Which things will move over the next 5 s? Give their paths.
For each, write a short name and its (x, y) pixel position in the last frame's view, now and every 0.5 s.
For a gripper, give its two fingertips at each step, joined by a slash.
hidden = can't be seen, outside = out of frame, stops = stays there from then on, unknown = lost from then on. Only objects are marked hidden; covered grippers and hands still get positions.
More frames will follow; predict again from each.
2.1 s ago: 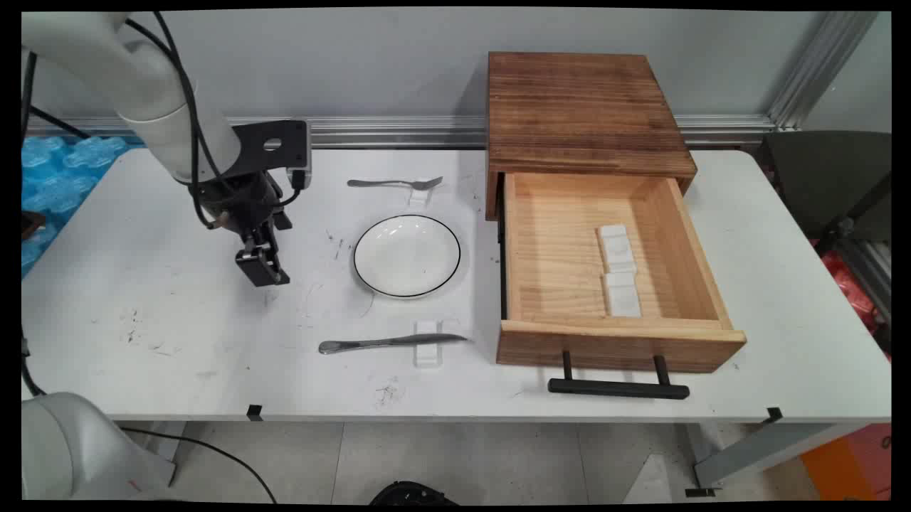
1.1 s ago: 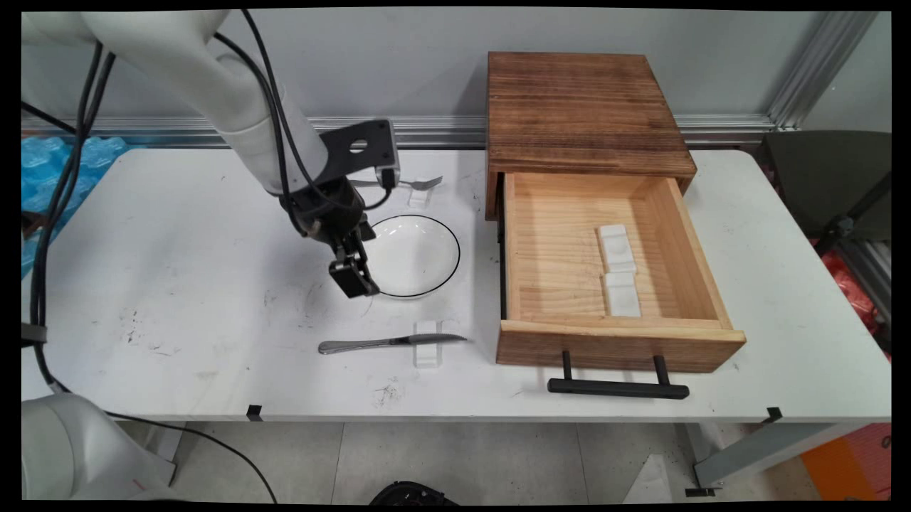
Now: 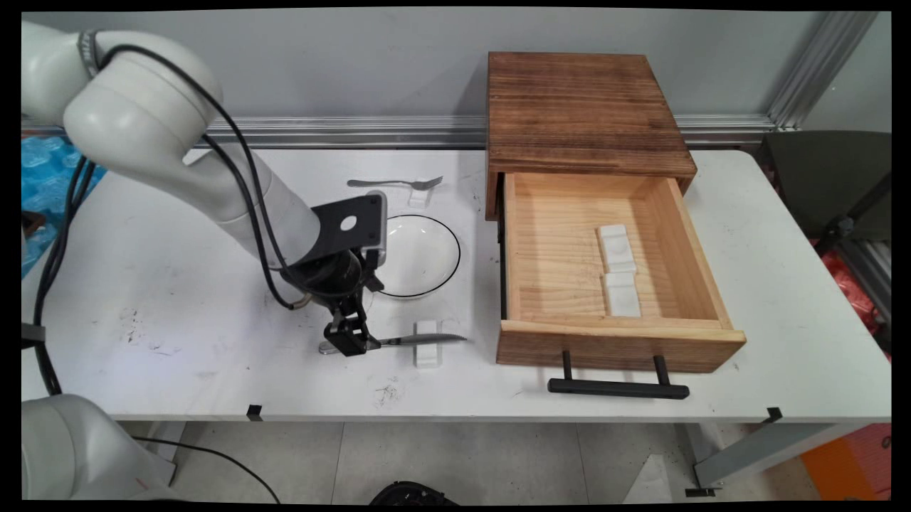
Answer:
silver table knife: (393, 341) (393, 341) (393, 341) (393, 341) (393, 341) (392, 341) (391, 340) (390, 340) (395, 332) (389, 319) (387, 300)
black robot gripper: (363, 351)/(366, 330) (371, 361)/(371, 337) (374, 364)/(373, 338) (377, 367)/(374, 340) (374, 367)/(371, 340) (373, 361)/(371, 340) (373, 350)/(372, 340) (371, 350)/(370, 340) (377, 341)/(375, 332) (372, 328)/(371, 319) (372, 308)/(370, 300)

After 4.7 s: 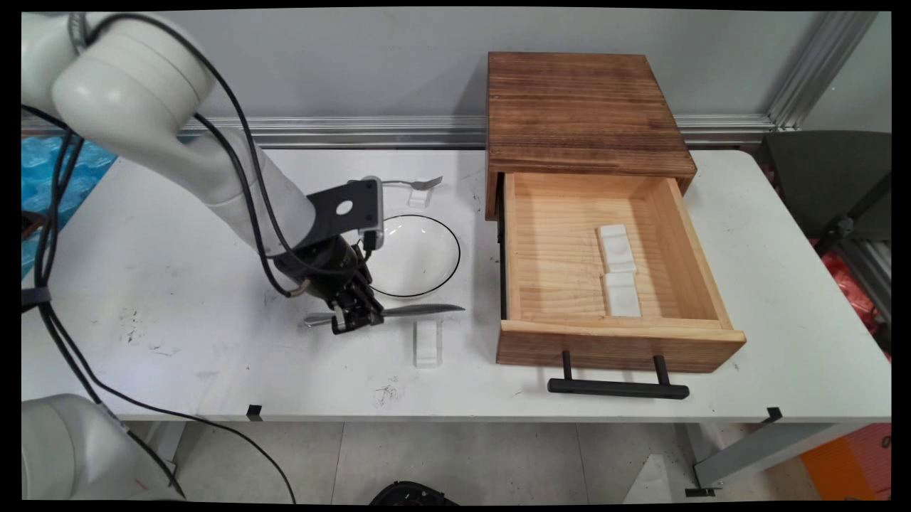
silver table knife: (383, 313) (391, 289) (401, 266) (463, 246) (522, 236) (575, 241) (608, 249) (615, 260) (615, 271) (607, 282) (605, 287)
black robot gripper: (367, 321)/(366, 313) (376, 297)/(374, 288) (386, 273)/(384, 265) (448, 253)/(447, 245) (508, 242)/(507, 234) (560, 247)/(558, 238) (591, 256)/(589, 247) (598, 267)/(596, 258) (599, 278)/(597, 269) (592, 288)/(590, 280) (589, 294)/(588, 284)

